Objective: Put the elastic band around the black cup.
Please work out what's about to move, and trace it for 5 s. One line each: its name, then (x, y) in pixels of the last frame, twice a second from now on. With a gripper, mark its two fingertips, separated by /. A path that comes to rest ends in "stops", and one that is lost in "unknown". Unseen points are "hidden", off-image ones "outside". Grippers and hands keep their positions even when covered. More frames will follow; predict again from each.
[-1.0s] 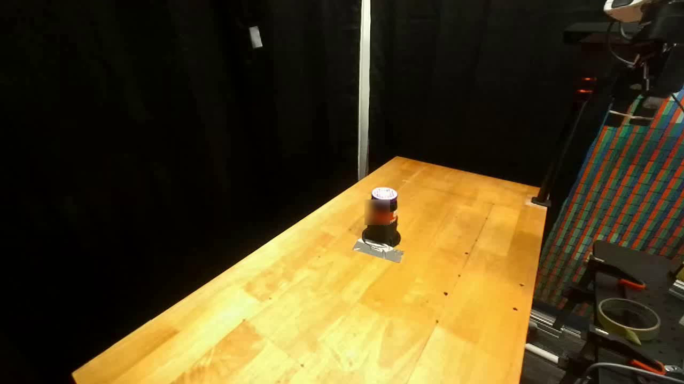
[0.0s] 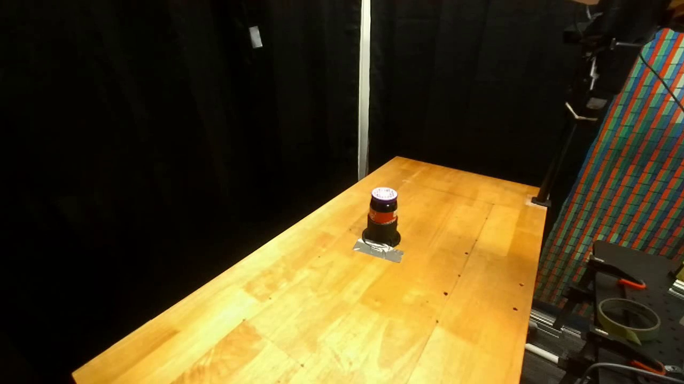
black elastic band: (577, 117) (473, 136) (410, 162) (385, 178) (380, 187) (377, 196) (380, 200) (385, 201) stops
gripper: (568, 118)/(582, 124) (472, 134)/(469, 144) (403, 161)/(392, 175) (385, 171)/(373, 186) (383, 182)/(370, 196) (383, 192)/(370, 206) (386, 197)/(372, 210) (394, 196)/(379, 208) (406, 196)/(392, 208) (412, 203)/(406, 210) (404, 206)/(403, 207)

